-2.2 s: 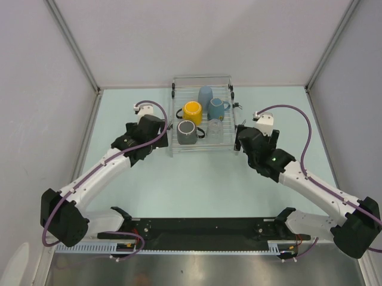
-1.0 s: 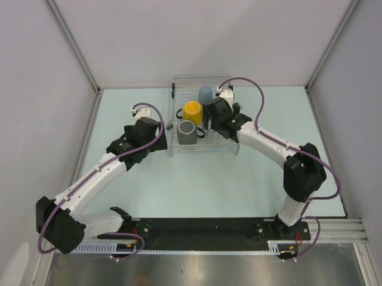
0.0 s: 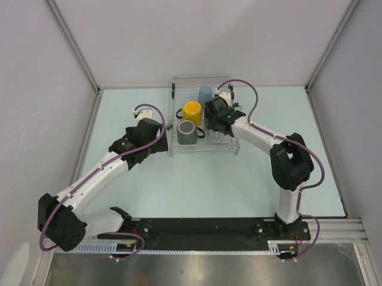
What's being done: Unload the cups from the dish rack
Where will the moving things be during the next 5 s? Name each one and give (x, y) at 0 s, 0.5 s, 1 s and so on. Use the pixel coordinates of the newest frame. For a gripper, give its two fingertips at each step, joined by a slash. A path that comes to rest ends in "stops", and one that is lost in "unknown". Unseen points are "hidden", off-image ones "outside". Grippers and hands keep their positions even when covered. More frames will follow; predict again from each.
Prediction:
clear glass tumbler: (215, 130) (218, 128) (223, 133) (220, 147) (208, 151) (201, 150) (199, 151) (198, 152) (181, 148) (172, 152) (176, 171)
robot's left gripper: (141, 145)/(163, 143) (140, 146)/(162, 143) (139, 143)/(159, 139) (166, 146)/(181, 147) (186, 151)/(195, 156) (195, 154)/(202, 161) (199, 159)/(200, 159) (198, 161)/(198, 161) (177, 148)/(178, 149) (178, 164)/(178, 165) (186, 177)/(186, 177)
robot's right gripper: (209, 125)/(224, 126) (210, 127)/(225, 127) (219, 118)/(236, 119) (219, 136)/(229, 138) (209, 141)/(214, 142) (202, 142)/(203, 143) (198, 146)/(197, 146) (202, 148)/(202, 148) (223, 125)/(236, 129) (233, 145)/(253, 151) (233, 148)/(254, 154)

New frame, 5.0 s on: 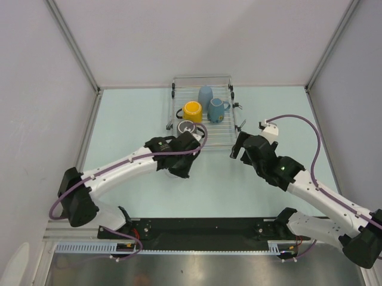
clear glass tumbler: (175, 169) (182, 180) stops
robot's left gripper: (185, 175)/(186, 176) (189, 187)/(190, 188) (189, 187)/(196, 191) (181, 165)/(202, 172) (175, 141)/(197, 143) (174, 131)/(195, 131) (176, 131)/(195, 130) (176, 130)/(195, 129) (178, 129)/(195, 128) (175, 131)/(193, 131) (172, 130)/(191, 131)
robot's right gripper: (234, 148)/(254, 153) (230, 148)/(251, 153) (230, 150)/(250, 156) (232, 149)/(252, 155) (232, 154)/(253, 159) (230, 156)/(251, 159) stops

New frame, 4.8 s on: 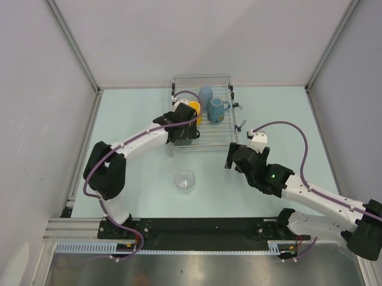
dark grey mug: (184, 134) (187, 126) (194, 139) (203, 146) (203, 157) (203, 156) (204, 155) (206, 155) (207, 155) (208, 157) (209, 157)
robot's left gripper: (173, 134)/(191, 134) (175, 125)/(194, 125) (182, 137)/(198, 139) (195, 145)/(204, 149) (199, 154)/(199, 160) (197, 153)/(199, 159) (201, 155)/(203, 161) (202, 154)/(205, 162) (204, 157)/(206, 166) (204, 160)/(207, 171) (202, 157)/(206, 167)
robot's right gripper: (229, 156)/(250, 159) (230, 155)/(251, 158) (235, 146)/(255, 151) (232, 141)/(246, 145) (227, 142)/(233, 144) (215, 148)/(219, 148) (207, 150)/(212, 150) (208, 146)/(209, 146) (204, 145)/(204, 145) (206, 151)/(207, 151) (208, 150)/(210, 150)

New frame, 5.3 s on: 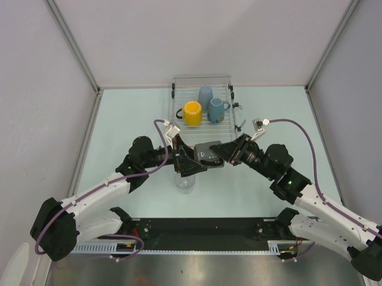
dark grey mug: (209, 155) (217, 150) (206, 178) (220, 173) (224, 175) (217, 178) (214, 179) stops
robot's left gripper: (202, 156)/(206, 165) (194, 150)/(204, 153) (190, 135)/(200, 135) (172, 131)/(187, 129) (143, 146)/(163, 141) (142, 153)/(162, 147) (143, 154)/(163, 149) (144, 155)/(163, 150) (144, 155)/(164, 150) (150, 141)/(171, 137) (177, 103)/(197, 100)
robot's right gripper: (210, 149)/(211, 149) (209, 155)/(210, 155) (204, 176)/(204, 176) (218, 160)/(218, 160) (220, 173)/(220, 173) (210, 175)/(210, 175) (207, 176)/(207, 176) (203, 179)/(203, 179) (201, 181)/(209, 178) (212, 148)/(226, 146) (225, 152)/(238, 151)

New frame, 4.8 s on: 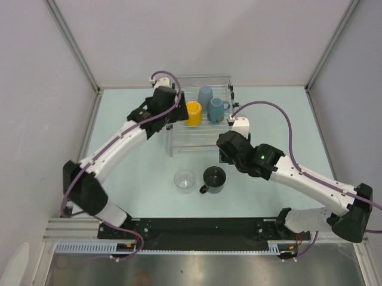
robot's left gripper: (164, 115)/(185, 112) (180, 103)/(200, 101) (181, 105)/(200, 103) (183, 108)/(201, 105) (182, 108)/(201, 105) (182, 113)/(201, 109) (186, 116)/(204, 111) (182, 115)/(199, 109) stops

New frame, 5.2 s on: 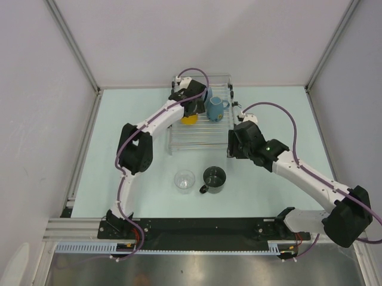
yellow mug: (189, 113) (190, 109) (199, 115) (206, 122) (208, 125) (211, 128) (213, 131) (228, 138) (256, 149) (248, 167) (244, 174)
robot's left gripper: (180, 113)/(197, 110) (180, 109)/(198, 105) (189, 117)/(202, 114) (200, 122)/(203, 121) (202, 125)/(203, 126) (208, 131)/(209, 132) (210, 136)/(210, 137) (211, 138)/(214, 139) (176, 135)/(191, 131) (158, 152)/(176, 145) (155, 153)/(173, 146)
robot's right gripper: (228, 150)/(240, 150) (229, 150)/(241, 150) (229, 142)/(240, 144) (225, 130)/(231, 132) (223, 126)/(225, 127) (212, 126)/(214, 126) (210, 127)/(210, 127) (222, 129)/(223, 129) (250, 144)/(252, 145) (240, 163)/(241, 163) (234, 169)/(236, 170)

